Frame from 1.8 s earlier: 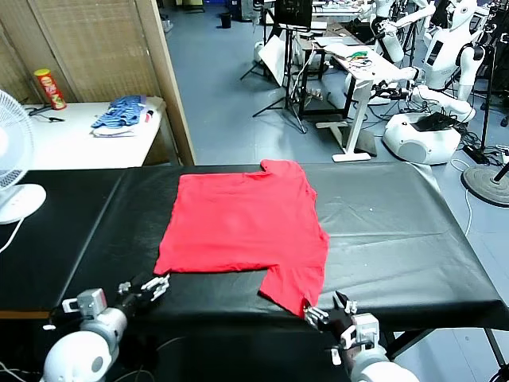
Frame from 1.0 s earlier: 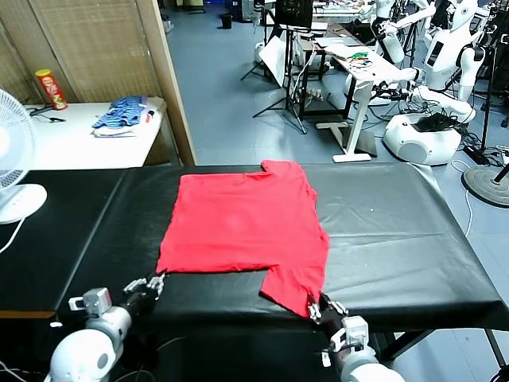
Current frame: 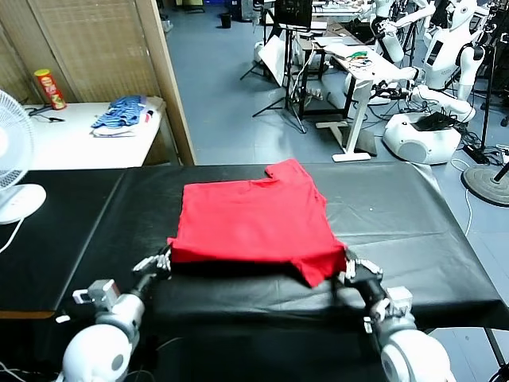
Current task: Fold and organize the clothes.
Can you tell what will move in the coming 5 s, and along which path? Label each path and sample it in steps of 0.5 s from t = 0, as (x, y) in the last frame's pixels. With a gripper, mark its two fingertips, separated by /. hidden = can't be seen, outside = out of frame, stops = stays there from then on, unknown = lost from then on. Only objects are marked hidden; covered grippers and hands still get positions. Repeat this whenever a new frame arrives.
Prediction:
red T-shirt: (259, 221) (257, 216) (256, 217) (257, 220) (257, 224) (257, 239) (255, 250) stops
robot's left gripper: (170, 245)/(173, 245) (172, 228)/(174, 228) (159, 235)/(181, 232) (166, 251)/(184, 249) (168, 259)/(170, 259) (162, 280)/(166, 280) (140, 274)/(172, 276) (147, 205)/(175, 203) (167, 212)/(191, 209) (180, 212)/(189, 210) (180, 206)/(182, 206)
robot's right gripper: (339, 232)/(336, 233) (326, 220)/(323, 221) (345, 237)/(318, 246) (332, 251)/(326, 253) (346, 271)/(343, 272) (352, 293)/(340, 296) (365, 232)/(333, 239) (343, 179)/(318, 183) (322, 182)/(299, 186) (310, 186)/(300, 188) (310, 180)/(308, 180)

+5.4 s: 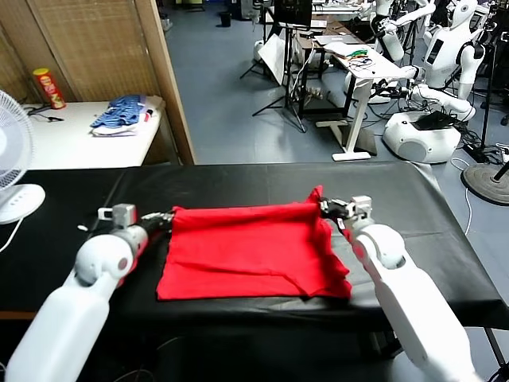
red T-shirt: (253, 251) (253, 263) (254, 265) (255, 267) (255, 267) (251, 265) (248, 263) (248, 264) (247, 264) (192, 258) (204, 259)
robot's left gripper: (175, 211)/(177, 211) (165, 235)/(168, 235) (165, 256)/(171, 257) (159, 248)/(187, 250) (176, 242)/(190, 240) (173, 236)/(175, 236) (159, 234)/(180, 233) (154, 256)/(177, 253) (168, 261)/(172, 261) (119, 248)/(123, 248) (143, 241)/(146, 241)
robot's right gripper: (322, 201)/(320, 201) (327, 241)/(325, 242) (337, 253)/(325, 257) (355, 223)/(326, 228) (336, 228)/(315, 230) (323, 231)/(321, 232) (340, 231)/(315, 234) (349, 232)/(319, 236) (352, 230)/(321, 234) (355, 230)/(324, 233) (357, 238)/(325, 241)

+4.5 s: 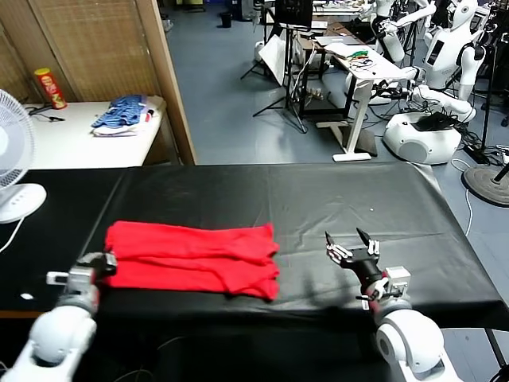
red T-shirt: (192, 258) (204, 259) (216, 259) (221, 259) (223, 259) (223, 259) (223, 259) (222, 259) (215, 257) (197, 253) (179, 250)
robot's left gripper: (119, 248)/(123, 248) (143, 241)/(146, 241) (221, 245)/(224, 245) (241, 244)/(244, 244) (255, 250)/(273, 249) (189, 238)/(218, 240) (172, 250)/(198, 247) (178, 259)/(196, 249) (182, 249)/(184, 249) (107, 230)/(110, 230) (110, 220)/(113, 220)
robot's right gripper: (355, 230)/(324, 233) (357, 238)/(325, 241) (357, 241)/(325, 244) (355, 242)/(324, 245) (347, 237)/(317, 242) (288, 229)/(262, 241) (276, 231)/(249, 243) (304, 216)/(274, 224) (325, 219)/(293, 225) (334, 229)/(302, 234) (331, 236)/(300, 242)

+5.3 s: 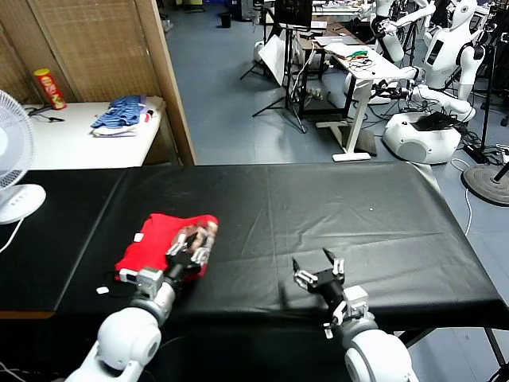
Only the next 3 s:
red T-shirt: (168, 247) (191, 244) (213, 240) (236, 236) stops
robot's left gripper: (186, 237)/(191, 238) (189, 226)/(218, 233) (171, 229)/(202, 234) (165, 235)/(196, 238) (164, 240)/(194, 243) (151, 266)/(184, 269) (143, 295)/(178, 298)
robot's right gripper: (325, 248)/(294, 256) (270, 253)/(244, 261) (223, 246)/(208, 252) (261, 225)/(259, 227) (327, 233)/(299, 246) (373, 270)/(336, 277) (376, 299)/(338, 303)

